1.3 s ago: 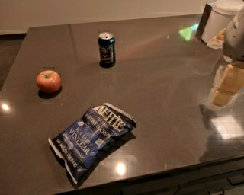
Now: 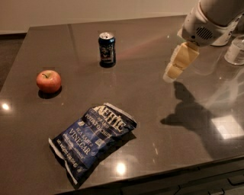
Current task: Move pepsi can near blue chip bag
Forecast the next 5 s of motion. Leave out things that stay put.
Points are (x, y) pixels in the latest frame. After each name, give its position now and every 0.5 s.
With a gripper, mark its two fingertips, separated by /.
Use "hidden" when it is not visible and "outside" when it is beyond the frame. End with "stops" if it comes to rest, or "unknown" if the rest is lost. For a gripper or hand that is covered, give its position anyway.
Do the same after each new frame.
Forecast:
blue pepsi can: (107, 50) (107, 50) (107, 50) (107, 50) (107, 50) (107, 50) (107, 50) (107, 50) (106, 50) (113, 48) (121, 50)
robot gripper: (167, 80)/(179, 35) (149, 73)/(166, 32) (133, 67)/(152, 30) (120, 62)/(139, 27) (110, 59)/(128, 25) (102, 57)/(119, 25) (96, 54)/(111, 26) (97, 52)/(105, 36) (98, 51)/(103, 40) (106, 50)/(110, 39) (115, 52)/(118, 40)

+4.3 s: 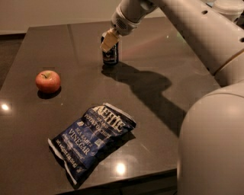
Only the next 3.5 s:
blue pepsi can: (110, 48) (118, 49) (125, 56) (128, 65) (127, 74) (125, 81) (124, 86) (124, 88)
robot gripper: (103, 50)/(108, 38) (112, 52)/(116, 39) (119, 59)/(122, 45) (123, 69)/(125, 53) (122, 79)/(124, 62) (121, 87)/(122, 68) (120, 93)/(121, 74) (119, 94)/(121, 75)

